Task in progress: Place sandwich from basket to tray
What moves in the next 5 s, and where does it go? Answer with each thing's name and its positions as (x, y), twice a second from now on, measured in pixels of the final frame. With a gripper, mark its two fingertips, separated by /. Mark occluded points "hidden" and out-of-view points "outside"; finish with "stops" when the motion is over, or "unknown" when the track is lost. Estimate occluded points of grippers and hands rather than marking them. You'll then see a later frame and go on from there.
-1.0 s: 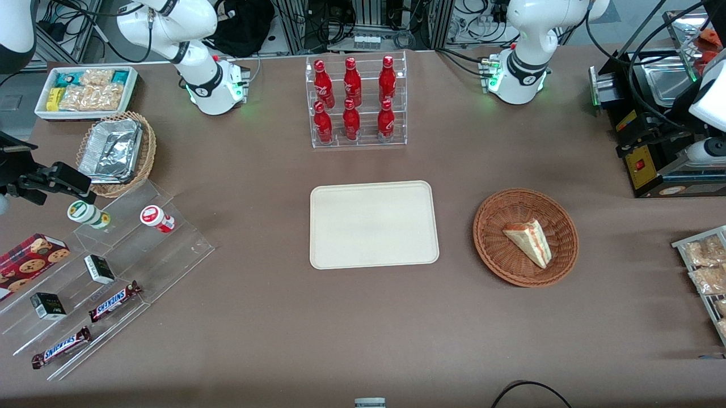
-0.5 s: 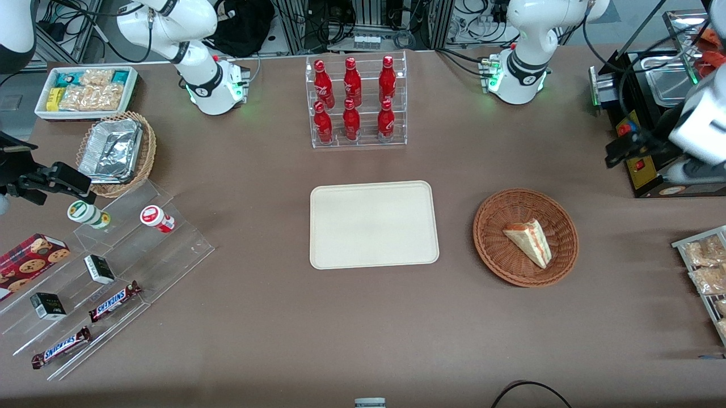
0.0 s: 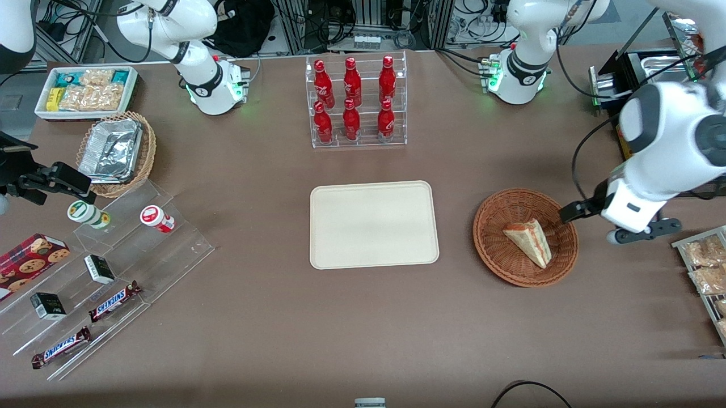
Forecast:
triangular sandwich: (530, 243) (530, 243) (530, 243) (530, 243) (529, 244) (479, 237) (397, 229) (373, 221) stops
gripper: (565, 219)/(600, 211) (526, 231)/(548, 213) (519, 233)/(541, 214) (520, 240)/(536, 226) (539, 234)/(544, 229) (476, 221)/(481, 219) (392, 209)/(397, 209) (372, 205)/(376, 205) (373, 205)/(377, 205) (363, 209)/(384, 207) (406, 211)/(442, 201)

